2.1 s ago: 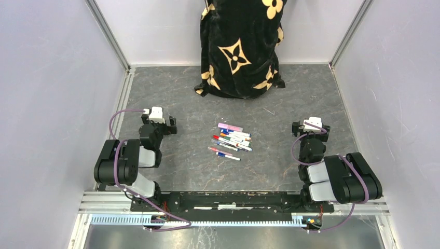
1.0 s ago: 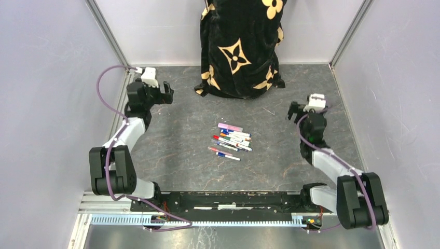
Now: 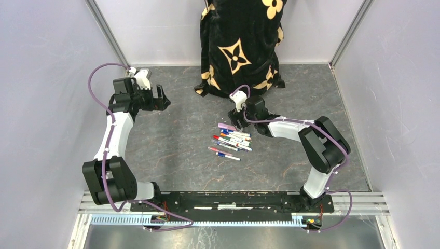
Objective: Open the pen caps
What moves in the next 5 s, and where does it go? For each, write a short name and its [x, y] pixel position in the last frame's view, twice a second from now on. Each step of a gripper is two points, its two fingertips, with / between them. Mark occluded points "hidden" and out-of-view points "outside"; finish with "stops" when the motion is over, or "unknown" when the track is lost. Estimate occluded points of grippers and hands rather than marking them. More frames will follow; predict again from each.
pink highlighter: [230, 127] [230, 127] [229, 124] [226, 121] [214, 116] [201, 129] [198, 134] [203, 136] [213, 139] [215, 138] [244, 138]
pink highlighter cap: [222, 125] [222, 125] [222, 121] [219, 117] [207, 112] [194, 126] [191, 132] hidden hidden hidden hidden
robot's left gripper: [153, 101]/[170, 102] [158, 106]/[173, 108] [162, 108]/[176, 112] [168, 111]/[179, 118] [184, 112]/[190, 127] [186, 111]/[184, 132] [189, 128]/[187, 136] [190, 128]/[189, 131] [191, 128]/[190, 131] [184, 124]/[183, 128] [189, 126]/[189, 130]
robot's right gripper: [232, 122]/[243, 113] [232, 127]/[240, 119] [232, 128]/[237, 123] [230, 124]/[232, 122] [220, 119]/[221, 116] [203, 132]/[204, 130] [200, 135]/[200, 133] [197, 139]/[198, 135] [200, 140]/[200, 138] [221, 146]/[222, 144] [249, 132]/[252, 130]

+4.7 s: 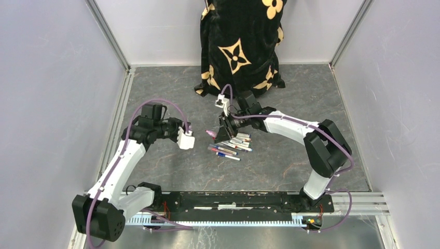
pink highlighter: [215, 136] [271, 140] [286, 141] stops
white marker with blue ends: [235, 133] [235, 133] [235, 133] [235, 133] [235, 132] [236, 130] [235, 129] [226, 122] [212, 133] [209, 138] [211, 138]
blue marker cap: hidden [223, 131] [223, 131] [223, 131] [223, 130] [224, 126] [225, 123] [215, 115] [200, 129] [197, 134] [198, 135]
robot's left gripper: [190, 124]/[190, 128] [187, 126]/[187, 129] [181, 125]/[185, 139] [172, 92]/[182, 106] [173, 102]/[183, 115] [172, 103]/[182, 117] [178, 106]/[185, 120] [182, 109]/[186, 126] [193, 118]/[191, 135] [196, 130]/[194, 139] [198, 135]/[198, 138]
robot's right gripper: [215, 140]/[217, 138] [271, 139]/[275, 138] [280, 140]/[290, 139] [252, 126]/[259, 122] [237, 133]/[240, 129] [237, 130]/[238, 129] [236, 132]/[238, 130] [231, 124]/[231, 124] [216, 138]/[216, 138] [212, 138]/[212, 138] [210, 140]/[211, 136]

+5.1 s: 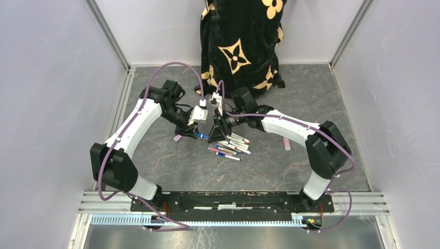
white marker with blue ends: [211, 138] [228, 138] [256, 140] [275, 143] stops
blue marker cap: [199, 135] [185, 130] [184, 132] hidden hidden hidden [183, 152] stops
white marker with peach ends: [237, 137] [237, 137] [237, 137] [237, 137] [238, 137] [238, 136] [239, 135] [240, 135] [227, 130] [217, 135] [216, 140]
peach marker cap: hidden [228, 132] [228, 132] [228, 132] [229, 132] [229, 131] [230, 130] [232, 128] [219, 124] [208, 129] [206, 136]
robot's left gripper: [198, 135]/[198, 138] [184, 127]/[183, 130] [187, 134]/[187, 137] [187, 134]/[188, 137] [188, 123]/[190, 133] [175, 88]/[185, 103] [168, 89]/[181, 103] [178, 105]/[186, 119] [197, 121]/[197, 138] [207, 128]/[203, 143] [208, 137]/[206, 143]
robot's right gripper: [208, 141]/[209, 137] [217, 143]/[217, 142] [259, 135]/[260, 134] [276, 139]/[279, 138] [267, 127]/[275, 125] [236, 131]/[240, 128] [237, 134]/[240, 132] [238, 133]/[239, 132] [225, 123]/[225, 123] [213, 133]/[213, 133] [212, 137]/[212, 137]

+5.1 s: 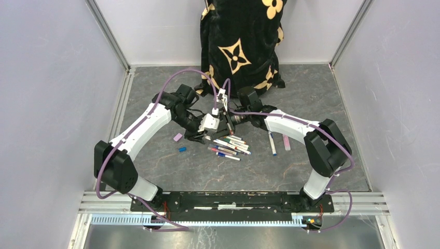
white marker with peach ends: [216, 140] hidden hidden [244, 142] [265, 140] stops
peach marker cap: [206, 137] hidden hidden hidden hidden hidden [191, 136] stops
robot's left gripper: [207, 138]/[206, 143] [206, 139]/[205, 140] [205, 136]/[204, 137] [191, 133]/[191, 134] [195, 133]/[195, 137] [196, 125]/[197, 137] [197, 113]/[199, 130] [181, 95]/[191, 112] [181, 98]/[191, 115] stops
robot's right gripper: [212, 137]/[212, 137] [209, 141]/[209, 138] [210, 140]/[210, 140] [237, 139]/[238, 138] [263, 138]/[264, 138] [263, 138]/[268, 137] [257, 139]/[263, 137] [234, 132]/[237, 129] [232, 133]/[235, 131] [232, 131]/[236, 126] [230, 138]/[234, 133]

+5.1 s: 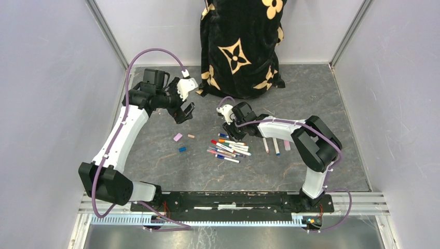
white pen with dark blue trim: [231, 138] [233, 134] [213, 135] [212, 143] [212, 142] hidden [234, 140] hidden [282, 139] hidden hidden
dark blue pen cap: [222, 136] [225, 129] [206, 129] [203, 137] hidden hidden hidden hidden hidden hidden [195, 142]
robot's left gripper: [183, 100]/[192, 116] [187, 106]/[193, 123] [201, 124]/[199, 142] [204, 134]/[201, 148] [201, 137]/[201, 140] [202, 136]/[201, 139] [183, 126]/[182, 128] [195, 143]/[194, 145] [195, 133]/[195, 146] [195, 108]/[198, 126] [170, 85]/[183, 99]
robot's right gripper: [231, 138]/[234, 133] [233, 133]/[233, 133] [215, 135]/[215, 135] [210, 140]/[210, 140] [210, 141]/[210, 140] [207, 141]/[207, 141] [226, 144]/[226, 144] [268, 134]/[268, 134] [279, 133]/[281, 133] [277, 133]/[282, 132] [234, 149]/[239, 144]

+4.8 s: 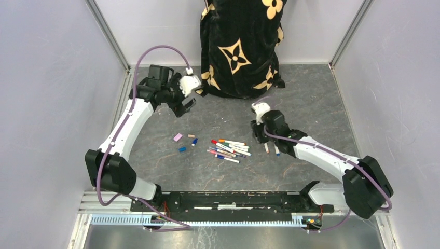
white pen with dark blue cap: [227, 158] [227, 158] [227, 158] hidden [223, 163] [210, 148] [208, 152] [206, 150] hidden hidden hidden
robot's left gripper: [180, 93]/[189, 110] [168, 86]/[181, 99] [175, 93]/[186, 108] [176, 96]/[186, 111] [178, 102]/[186, 118] [194, 127]/[193, 145] [201, 139]/[197, 157] [201, 143]/[199, 152] [202, 146]/[201, 148] [204, 143]/[204, 145] [190, 132]/[190, 134]
robot's right gripper: [253, 134]/[259, 131] [231, 160]/[235, 154] [235, 164]/[237, 160] [227, 168]/[229, 164] [225, 163]/[225, 163] [212, 148]/[212, 148] [210, 153]/[210, 153] [206, 149]/[206, 149] [203, 151]/[204, 149] [209, 149]/[209, 149] [232, 157]/[232, 157]

